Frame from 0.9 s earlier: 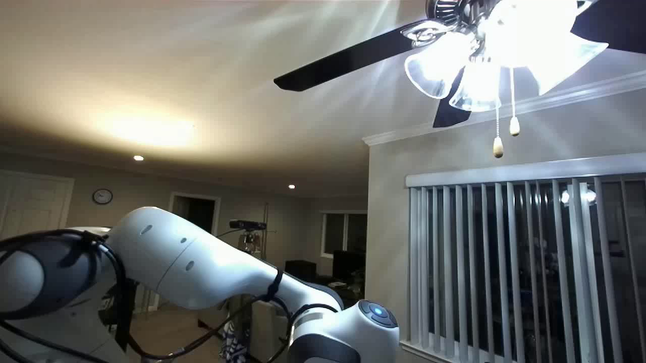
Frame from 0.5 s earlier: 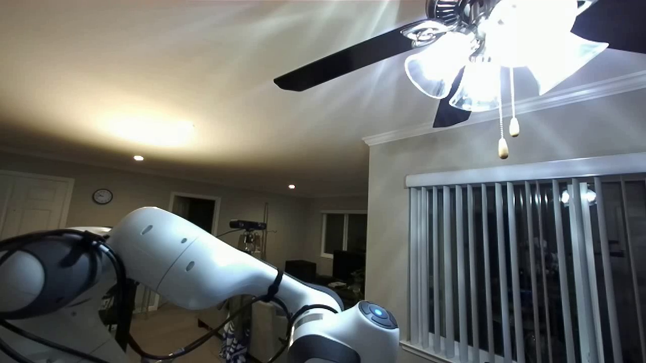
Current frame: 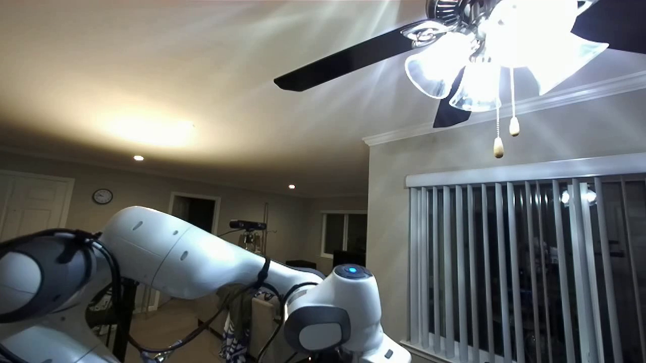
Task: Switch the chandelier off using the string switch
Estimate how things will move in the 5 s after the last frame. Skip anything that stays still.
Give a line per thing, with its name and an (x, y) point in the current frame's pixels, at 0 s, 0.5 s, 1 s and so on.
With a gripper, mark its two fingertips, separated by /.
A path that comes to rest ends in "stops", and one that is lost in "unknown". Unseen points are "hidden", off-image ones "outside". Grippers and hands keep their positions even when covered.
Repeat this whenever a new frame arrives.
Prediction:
gripper: outside (407, 353)/(388, 331) (417, 262)/(402, 252) (417, 252)/(403, 243) (431, 216)/(419, 208) (457, 161)/(451, 159) (482, 154)/(480, 153) (481, 160)/(480, 159) (482, 160)/(481, 159) (470, 143)/(471, 145) (488, 139)/(491, 141)

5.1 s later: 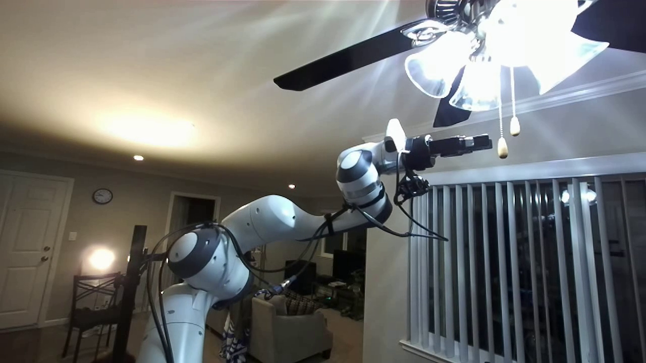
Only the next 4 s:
gripper: (490, 141)/(493, 143) (496, 146)/(498, 149) (504, 134)/(505, 138) (515, 136)/(515, 138) (519, 136)/(519, 137) (520, 139)/(521, 141) (517, 142)/(517, 146) (521, 160)/(524, 171) (509, 176)/(513, 192)

